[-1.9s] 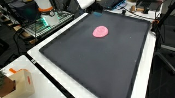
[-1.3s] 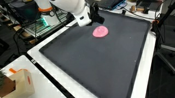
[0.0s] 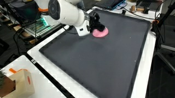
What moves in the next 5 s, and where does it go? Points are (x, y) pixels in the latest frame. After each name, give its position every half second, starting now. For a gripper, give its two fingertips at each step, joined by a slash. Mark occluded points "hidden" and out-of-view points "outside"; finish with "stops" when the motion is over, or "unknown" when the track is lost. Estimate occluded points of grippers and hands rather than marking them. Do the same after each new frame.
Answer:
blue spoon with black handle: (103, 29) (102, 29) hidden hidden hidden hidden hidden hidden (104, 18) (103, 14) (102, 9)
gripper: (95, 28)/(99, 23) (95, 29)/(98, 24) (95, 30)/(98, 25) (96, 30)/(99, 25) (96, 30)/(99, 25) (97, 30)/(100, 25) (96, 30)/(100, 25) (97, 28)/(101, 23) (99, 20)/(104, 14) (100, 5)/outside outside

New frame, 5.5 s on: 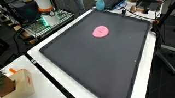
blue spoon with black handle: (101, 4) (100, 5) (101, 8) (99, 14) (96, 19) (95, 22) (93, 24) (92, 25) (92, 26) (93, 26) (98, 25)
gripper: outside outside outside (101, 0)/(106, 3) (100, 7)/(105, 11) (99, 11)/(104, 15) (98, 13)/(103, 17) (97, 14)/(101, 18) (97, 15)/(101, 20) (99, 16)/(102, 20) (103, 14)/(107, 18)

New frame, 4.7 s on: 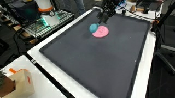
blue spoon with black handle: (95, 27) (100, 23) (104, 20) (105, 19) (107, 18) (109, 17) (109, 19) (110, 20) (109, 20) (109, 21) (109, 22)
gripper: (101, 16)/(104, 20) (105, 12)/(109, 15) (107, 8)/(111, 9) (109, 9)/(114, 7) (108, 12)/(112, 8) (106, 14)/(110, 10) (106, 17)/(109, 12) (106, 18)/(109, 13) (105, 19)/(108, 14) (105, 20)/(108, 14) (104, 20)/(107, 15)

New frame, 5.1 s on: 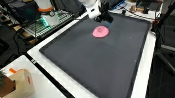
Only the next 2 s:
blue spoon with black handle: (109, 22) (109, 21) (108, 21) (106, 18) (103, 17)
gripper: (104, 20)/(107, 15) (104, 20)/(107, 15) (104, 19)/(108, 13) (103, 14)/(107, 9) (100, 7)/(106, 5)

